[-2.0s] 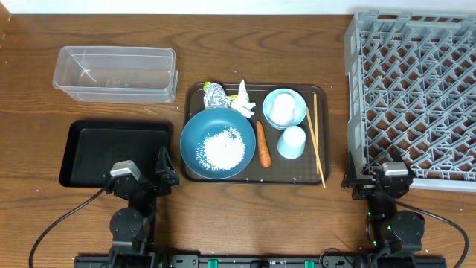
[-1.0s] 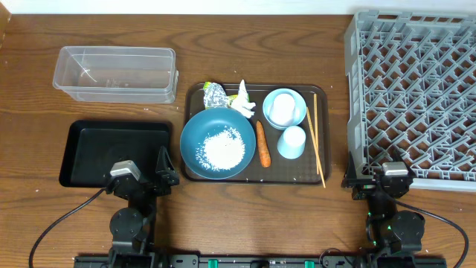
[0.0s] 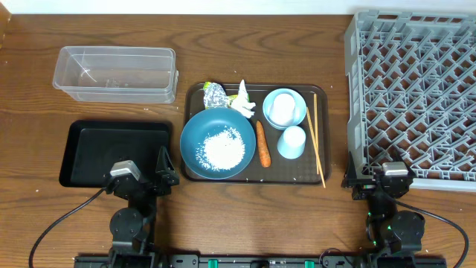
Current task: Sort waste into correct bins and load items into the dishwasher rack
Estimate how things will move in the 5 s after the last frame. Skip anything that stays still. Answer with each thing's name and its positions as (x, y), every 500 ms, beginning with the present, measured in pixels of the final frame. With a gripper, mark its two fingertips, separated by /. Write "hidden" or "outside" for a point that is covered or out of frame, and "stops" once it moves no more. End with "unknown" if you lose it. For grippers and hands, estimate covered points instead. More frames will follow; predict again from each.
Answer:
robot's left gripper: (128, 156)/(163, 148) (128, 156)/(163, 148) (128, 156)/(163, 148) (128, 156)/(163, 148) (128, 156)/(163, 148) (128, 156)/(163, 148) (128, 156)/(163, 148) (128, 156)/(163, 148) (128, 156)/(163, 148) (178, 159)/(198, 160) (203, 180)/(217, 180)
robot's right gripper: (350, 152)/(392, 151) (350, 152)/(392, 151) (350, 152)/(392, 151) (329, 159)/(351, 155) (314, 176)/(323, 167) (314, 173)/(330, 165) (361, 147)/(390, 157) (363, 150)/(404, 156) stops

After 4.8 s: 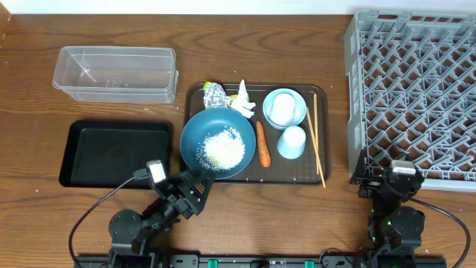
robot's left gripper: (201, 169)/(214, 175) (194, 181)/(218, 177) (211, 160)/(248, 167) (218, 155)/(252, 164) (226, 161)/(258, 174) (228, 158)/(260, 171) (230, 156)/(262, 167) (233, 156)/(262, 167) (236, 156)/(255, 165) (236, 159)/(250, 165) (240, 161)/(246, 164)

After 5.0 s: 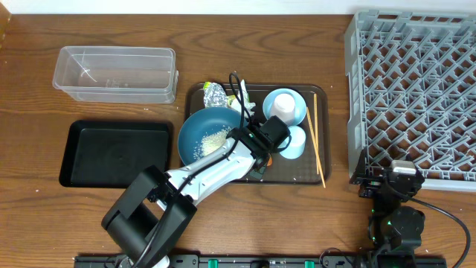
dark blue plate: (215, 142) (208, 144) (202, 146) (195, 148) (169, 138) (144, 132) (132, 132) (126, 132) (120, 132) (113, 131) (107, 132)
white rice: (219, 148) (211, 151) (202, 153) (193, 156) hidden (146, 150) (141, 151) (132, 153) (125, 156) (118, 160) (114, 162)
robot's left gripper: (240, 161)/(246, 164) (240, 165)/(240, 166) (240, 160)/(241, 160) (232, 163)/(233, 163) (213, 148)/(214, 148) (178, 125)/(179, 125) (167, 115)/(168, 115) (148, 113)/(149, 112) (133, 110)/(134, 110) (110, 109)/(110, 109) (97, 121)/(97, 121)

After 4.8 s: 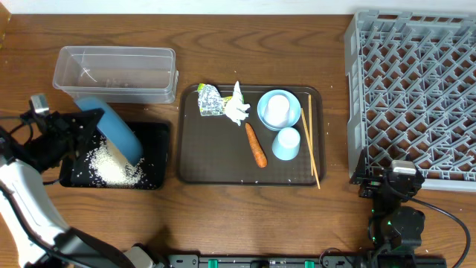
dark blue plate: (109, 130) (103, 134) (97, 138) (100, 144) (108, 150) (113, 152) (125, 146) (147, 149) (182, 148) (206, 139) (210, 140)
robot's left gripper: (101, 113)/(101, 113) (82, 127)/(82, 126) (79, 125)/(78, 124) (87, 131)/(86, 130) (94, 135)/(94, 135) (107, 138)/(107, 138) (136, 137)/(136, 137) (179, 136)/(180, 136) (231, 135)/(232, 135) (243, 131)/(243, 131) (244, 136)/(245, 136)

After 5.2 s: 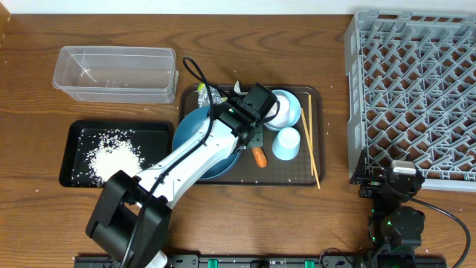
robot's left gripper: (243, 137)/(244, 137) (239, 143)/(246, 142) (194, 131)/(229, 125) (146, 139)/(185, 123) stops
robot's right gripper: (363, 151)/(406, 156) (363, 151)/(406, 156) (363, 151)/(406, 156) (363, 151)/(406, 156) (346, 153)/(384, 152) (309, 181)/(320, 170) (311, 177)/(324, 162) (311, 135)/(342, 128) (277, 137)/(311, 127) (271, 141)/(303, 132) (273, 142)/(301, 136)

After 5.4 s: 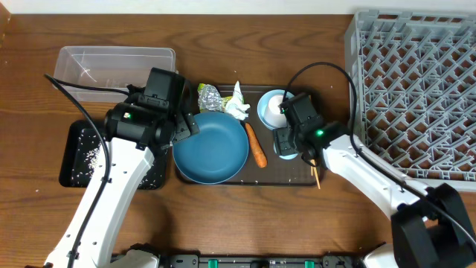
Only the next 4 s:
light blue cup: (287, 143) (314, 112) hidden hidden hidden hidden hidden hidden hidden
robot's right gripper: (277, 139)/(298, 134) (314, 101)/(339, 101) (464, 81)/outside (462, 98)/outside (452, 97)/outside (454, 66)/outside (396, 66)/(433, 81) (422, 63)/(464, 83) outside

